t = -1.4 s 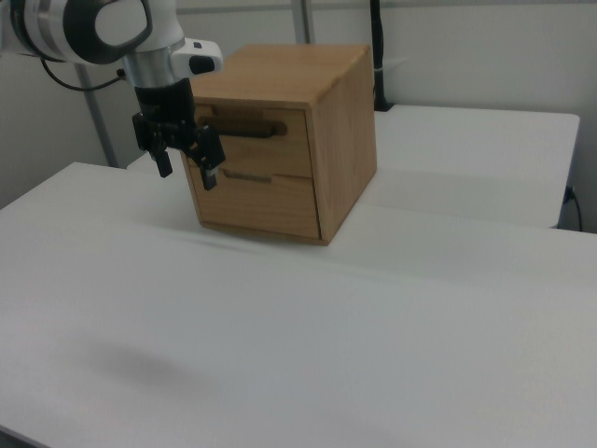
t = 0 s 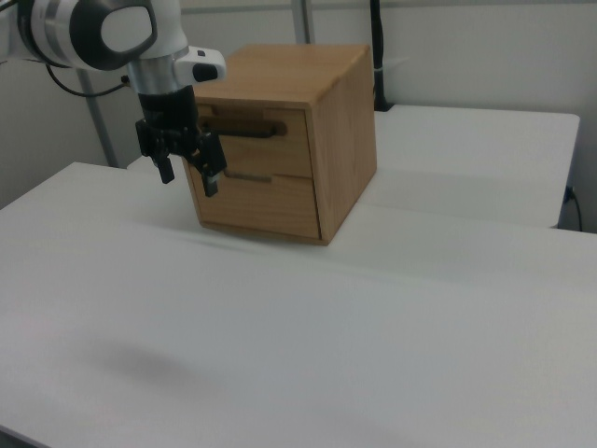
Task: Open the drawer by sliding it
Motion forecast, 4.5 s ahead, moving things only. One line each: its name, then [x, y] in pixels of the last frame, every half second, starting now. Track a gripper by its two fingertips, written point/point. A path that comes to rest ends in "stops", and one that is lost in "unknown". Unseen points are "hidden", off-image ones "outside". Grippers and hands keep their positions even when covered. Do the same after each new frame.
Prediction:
wooden drawer with black handle: [245, 139] [245, 139] [245, 139] [245, 139] [245, 139] [243, 142] [230, 156] [218, 169] [211, 176] [204, 182]
gripper: [212, 194]/[172, 183] [219, 182]/[190, 161] [225, 158]/[227, 121] [232, 153]/[241, 117] [241, 143]/[243, 129] [241, 141]/[242, 135] [220, 159]/[222, 152] [199, 183]/[200, 176] [183, 199]/[184, 190] [166, 213]/[166, 177]

